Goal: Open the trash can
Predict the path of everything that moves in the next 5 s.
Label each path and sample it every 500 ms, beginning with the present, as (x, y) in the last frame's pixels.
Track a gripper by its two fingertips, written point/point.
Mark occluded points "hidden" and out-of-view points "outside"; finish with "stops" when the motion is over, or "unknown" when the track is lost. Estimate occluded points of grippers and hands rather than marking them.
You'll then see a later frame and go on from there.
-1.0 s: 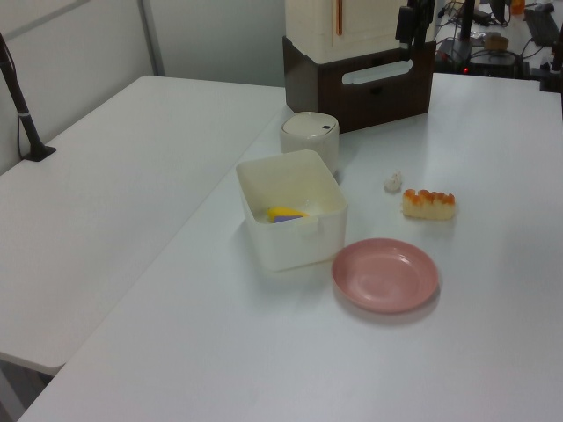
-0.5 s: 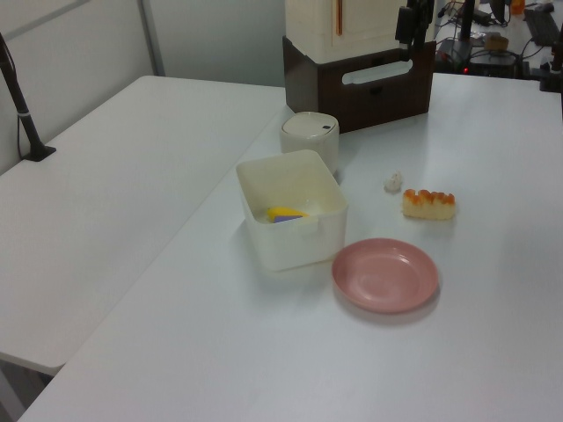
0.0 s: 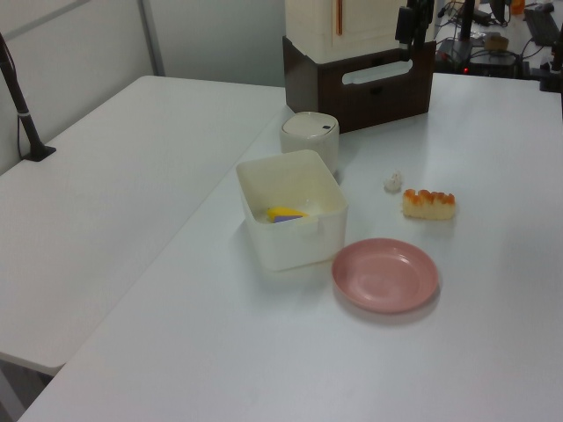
gripper: (418, 49)/(404, 61) (418, 50)/(404, 62) (418, 50)/(404, 62) (418, 50)/(404, 62) (418, 51)/(404, 63) (416, 58)/(404, 73) (376, 74)/(371, 80) (357, 79)/(357, 79) (340, 92)/(339, 92) (331, 105)/(331, 105) (328, 122)/(328, 122)

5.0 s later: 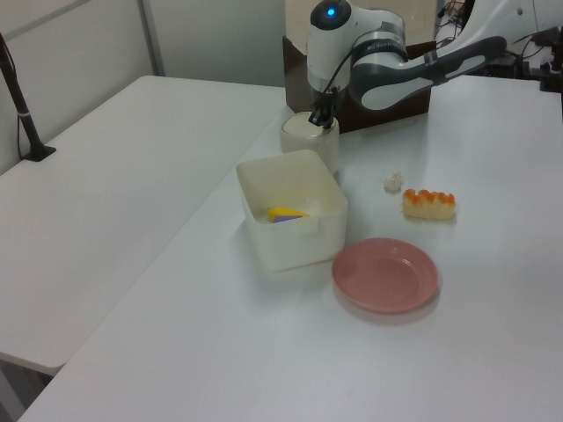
white trash can lid: (310, 124) (310, 124) (310, 125) (309, 124) (306, 120) (295, 106) (292, 102) stops
gripper: (328, 122)/(328, 122) (328, 123)/(327, 123) (326, 122)/(326, 123) (326, 124)/(326, 124) (324, 113)/(324, 113) (329, 97)/(329, 98) (350, 85)/(349, 85) (398, 50)/(398, 51) (417, 55)/(414, 58) (424, 50)/(414, 61) (418, 43)/(405, 57)

